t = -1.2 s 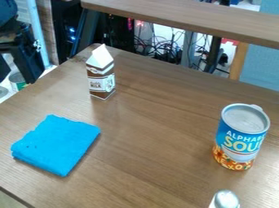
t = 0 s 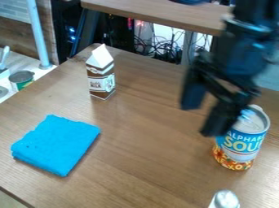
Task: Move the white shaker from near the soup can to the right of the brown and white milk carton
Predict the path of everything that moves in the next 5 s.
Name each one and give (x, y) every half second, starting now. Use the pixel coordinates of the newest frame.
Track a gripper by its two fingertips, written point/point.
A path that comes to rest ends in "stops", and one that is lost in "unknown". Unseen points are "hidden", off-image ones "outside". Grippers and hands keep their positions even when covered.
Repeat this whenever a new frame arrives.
white shaker with silver cap: (223, 206) (223, 206) (223, 206) (223, 206) (223, 206) (222, 206) (225, 206) (232, 152) (236, 64) (204, 75) (171, 85)
black robot gripper: (190, 108)/(211, 135) (220, 133)/(232, 169) (235, 154)/(243, 193) (227, 170)/(238, 199) (220, 186)/(233, 205) (214, 197)/(227, 206) (218, 196)/(228, 206) (222, 139)/(234, 154) (220, 53)/(234, 64) (188, 66)/(202, 76) (156, 80)/(170, 88)

